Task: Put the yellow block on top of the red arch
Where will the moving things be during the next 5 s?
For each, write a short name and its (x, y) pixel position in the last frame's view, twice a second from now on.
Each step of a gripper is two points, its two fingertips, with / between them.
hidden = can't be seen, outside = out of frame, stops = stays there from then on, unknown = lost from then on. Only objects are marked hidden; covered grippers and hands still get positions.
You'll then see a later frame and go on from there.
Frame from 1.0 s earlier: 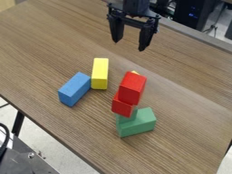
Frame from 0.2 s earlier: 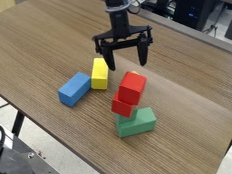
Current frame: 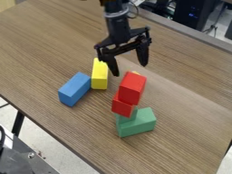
yellow cube: (134, 80) (134, 80) (134, 80) (130, 73) (125, 62) (118, 41) (110, 27) (111, 37) (118, 59) (121, 56) (127, 59)
black robot gripper: (117, 76)/(144, 66) (122, 79)/(147, 69) (122, 84)/(147, 76) (120, 76)/(141, 71) (115, 62)/(136, 61) (106, 36)/(128, 42) (96, 19)/(118, 30) (97, 27)/(120, 42) (108, 48)/(128, 65) (111, 44)/(130, 61) (117, 47)/(137, 64)

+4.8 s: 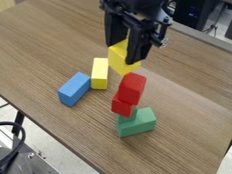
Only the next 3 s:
yellow cube: (125, 57) (131, 63) (136, 68) (137, 74) stops
black robot gripper: (114, 45)/(134, 62) (121, 50)/(141, 67) (126, 55)/(145, 73) (120, 51)/(150, 68) (111, 34)/(145, 44) (99, 22)/(131, 32) (91, 15)/(123, 25)

